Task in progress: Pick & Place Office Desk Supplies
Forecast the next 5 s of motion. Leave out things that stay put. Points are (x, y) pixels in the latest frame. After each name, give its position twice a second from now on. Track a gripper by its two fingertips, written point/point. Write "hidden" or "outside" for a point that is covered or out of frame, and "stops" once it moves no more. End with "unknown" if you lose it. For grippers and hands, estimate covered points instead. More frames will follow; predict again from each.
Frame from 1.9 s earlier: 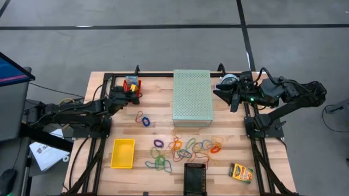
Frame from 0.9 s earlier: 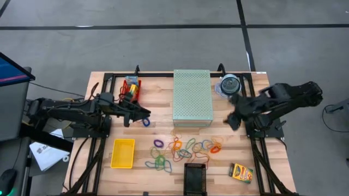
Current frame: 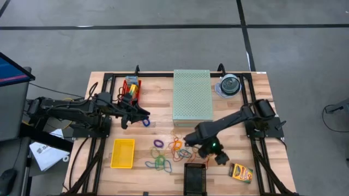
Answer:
yellow crayon box: (241, 173) (241, 173) (241, 173) (242, 174) (243, 175) (244, 176) (243, 175) (237, 171) (226, 168) (213, 155) (196, 137)
robot's left gripper: (150, 114)/(149, 117) (150, 115)/(149, 118) (150, 109)/(149, 111) (149, 104)/(148, 106) stops
robot's right gripper: (225, 165)/(222, 160) (232, 164)/(227, 160) (227, 167)/(224, 164) (236, 164)/(233, 162) (235, 170)/(232, 167) (236, 172)/(233, 169) (234, 168)/(234, 168) (226, 165)/(226, 165) (222, 161)/(222, 161) (215, 151)/(215, 151) (197, 140)/(197, 140)

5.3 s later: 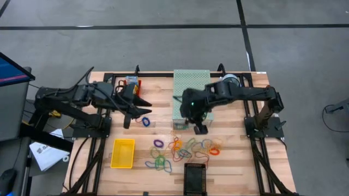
yellow crayon box: (182, 124) (178, 121) (174, 118) (173, 117) (172, 117) (172, 118) (161, 110) (134, 89) (126, 85) (123, 85) (127, 83)
robot's left gripper: (153, 105)/(153, 110) (165, 106)/(165, 113) (172, 110)/(173, 116) (173, 111)/(173, 118) (173, 113)/(173, 116) (173, 115)/(173, 115) (170, 112)/(170, 112) (133, 86)/(133, 86) (123, 82)/(123, 82) (120, 82)/(120, 82) (124, 77)/(124, 77)
robot's right gripper: (186, 124)/(186, 124) (180, 113)/(180, 113) (179, 113)/(179, 113) (177, 113)/(177, 113) (177, 113)/(177, 113) (176, 114)/(176, 114) (172, 114)/(171, 108) (183, 108)/(183, 101) (187, 107)/(187, 100) stops

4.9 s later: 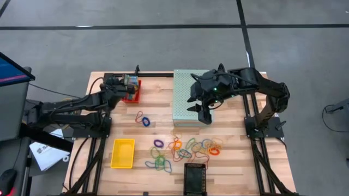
yellow crayon box: (127, 83) (130, 83) (131, 85) (131, 86) (129, 91) stops
robot's left gripper: (123, 79)/(123, 79) (125, 76)/(125, 76) (125, 81)/(125, 81) (126, 83)/(126, 83) (128, 85)/(130, 85) (128, 74)/(134, 75) (144, 90)/(143, 93) (124, 93)/(117, 98) (141, 93)/(139, 98) (149, 107)/(148, 113) (154, 104)/(154, 110)
robot's right gripper: (187, 109)/(187, 102) (187, 112)/(188, 104) (187, 112)/(188, 105) (187, 112)/(188, 104) (187, 112)/(188, 105) (187, 113)/(188, 105) (195, 119)/(195, 112) (208, 144)/(208, 138) (212, 152)/(214, 149) (224, 143)/(229, 142) (219, 140)/(223, 136)

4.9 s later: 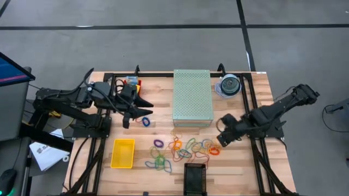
orange-red rubber band bundle: (214, 151) hidden (214, 151) hidden hidden hidden hidden hidden (222, 162) (215, 168) (208, 178)
robot's left gripper: (154, 105)/(154, 111) (155, 104)/(154, 109) (155, 105)/(154, 109) (158, 107)/(157, 112) (159, 107)/(158, 111) (159, 107)/(158, 111) (158, 107)/(158, 111) (158, 107)/(158, 111) (158, 107)/(158, 111) (158, 111)/(157, 116) (157, 114)/(156, 119)
robot's right gripper: (221, 139)/(225, 136) (217, 156)/(219, 149) (216, 160)/(215, 151) (215, 160)/(214, 154) (214, 159)/(213, 153) (213, 160)/(212, 155) (214, 157)/(214, 156) (220, 158)/(220, 158) (221, 165)/(221, 165) (212, 157)/(212, 157) (209, 182)/(209, 182)

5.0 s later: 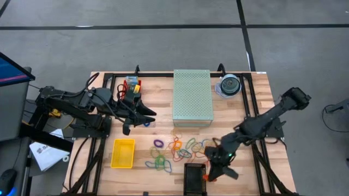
orange-red rubber band bundle: (208, 178) (198, 179) (196, 173) (196, 177) stops
robot's left gripper: (157, 114)/(156, 119) (157, 114)/(156, 119) (157, 113)/(156, 118) (157, 113)/(156, 118) (157, 114)/(156, 118) (137, 117)/(140, 121) (139, 125)/(144, 129) (148, 124)/(153, 126) (149, 122)/(153, 125) (146, 124)/(151, 127) (147, 124)/(151, 126)
robot's right gripper: (209, 182)/(209, 182) (198, 182)/(198, 182) (196, 176)/(196, 176) (196, 178)/(196, 174) (189, 162)/(188, 158) (189, 137)/(190, 133) (189, 126)/(190, 122) stops

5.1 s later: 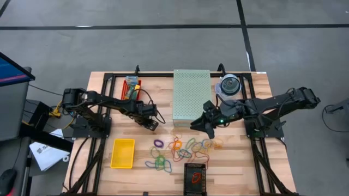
blue rubber band bundle: hidden hidden (159, 121) (168, 139) (176, 157) (184, 173) (188, 177) (189, 177) (189, 176) (188, 174) (188, 173)
thin red rubber band: (140, 120) hidden (148, 122) stops
robot's left gripper: (146, 125)/(150, 127) (150, 129)/(151, 129) (160, 121)/(160, 121) (159, 148)/(159, 148) (174, 161)/(174, 161) (184, 173)/(184, 173) (190, 178)/(190, 178) (190, 175)/(192, 178) (190, 176)/(191, 180) (190, 172)/(192, 175) (192, 168)/(194, 171)
robot's right gripper: (190, 128)/(191, 125) (190, 129)/(191, 126) (191, 132)/(192, 129) (193, 137)/(193, 133) (199, 147)/(199, 143) (206, 156)/(206, 152) (211, 161)/(210, 157) stops

